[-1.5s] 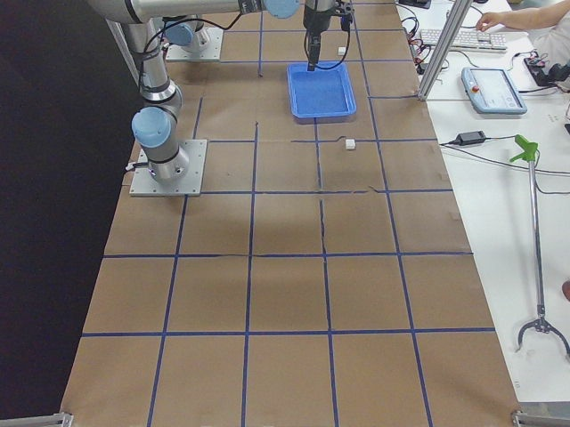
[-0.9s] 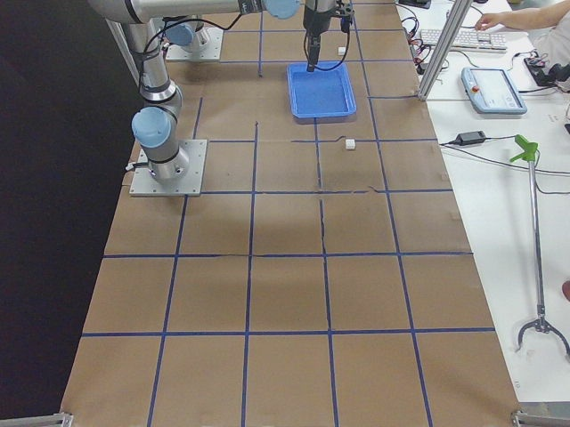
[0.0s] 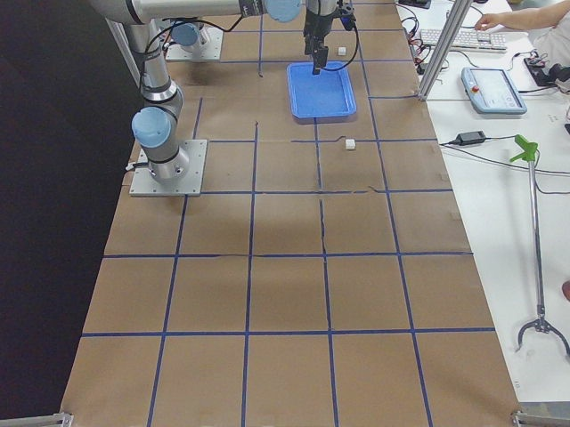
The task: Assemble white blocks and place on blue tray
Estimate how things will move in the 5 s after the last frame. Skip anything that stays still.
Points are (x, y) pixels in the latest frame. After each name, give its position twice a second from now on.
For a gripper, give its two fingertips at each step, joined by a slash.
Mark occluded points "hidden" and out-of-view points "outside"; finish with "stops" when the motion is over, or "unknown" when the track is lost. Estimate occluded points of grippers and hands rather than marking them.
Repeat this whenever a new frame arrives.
white block: (341, 51) hidden hidden hidden hidden hidden (341, 51) (340, 53) (330, 71) (320, 82) (314, 89)
robot's left gripper: outside/(320, 10) (329, 17)/(331, 28) (336, 30)/(337, 41) (338, 38)/(339, 48) (339, 42)/(340, 53) (339, 47)/(340, 55) (340, 49)/(340, 53) (340, 53)/(337, 57) (333, 69)/(326, 72) (322, 84)/(315, 85) (316, 90)/(309, 90)
robot's right gripper: (308, 55)/(314, 74) (308, 65)/(326, 80) (317, 77)/(343, 84) (341, 87)/(368, 88) (353, 94)/(380, 95) (345, 108)/(370, 109) (338, 128)/(361, 128) (335, 141)/(357, 140) (337, 146)/(359, 145) stops

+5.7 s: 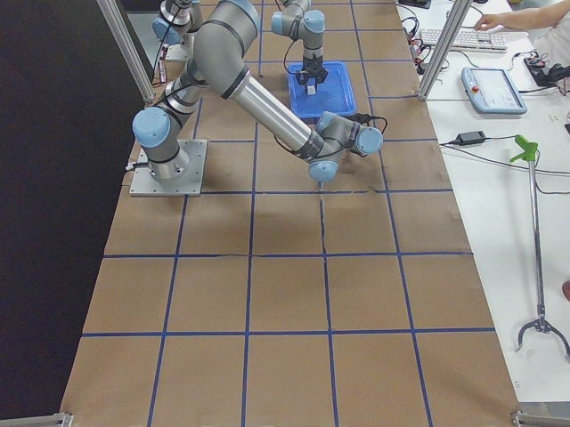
robot's left gripper: (316, 89)/(305, 90) (322, 79)/(303, 82) (314, 42)/(295, 46) (303, 12)/(283, 17) outside/(286, 6) outside/(294, 1) outside stops
robot's right gripper: (348, 143)/(356, 142) (346, 128)/(355, 128) (332, 116)/(341, 116) (322, 100)/(331, 100) (315, 90)/(323, 90) (314, 96)/(321, 96) (310, 97)/(318, 97) stops

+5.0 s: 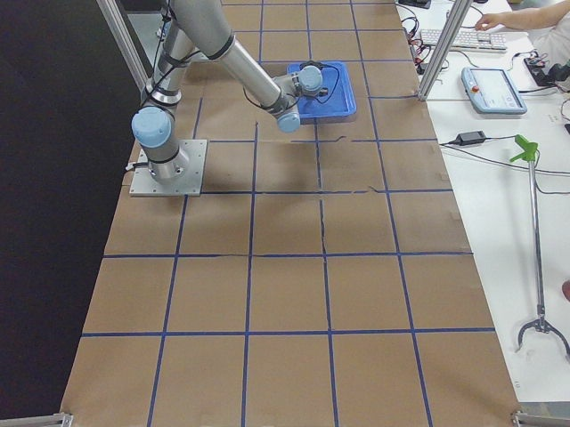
robot's right gripper: (307, 96)/(315, 96) (307, 96)/(315, 96) (306, 97)/(314, 97) (306, 97)/(314, 97) (306, 96)/(314, 96) (306, 96)/(314, 96) (305, 96)/(316, 96) (305, 92)/(325, 92) (314, 84)/(335, 87) (317, 76)/(337, 85) (310, 70)/(323, 85)

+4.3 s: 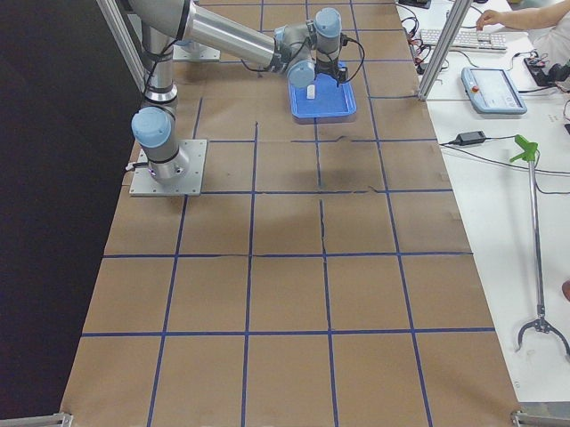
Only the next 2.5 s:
robot's right gripper: (316, 80)/(337, 86) (315, 72)/(332, 85) (307, 65)/(315, 83) (307, 56)/(312, 73) stops

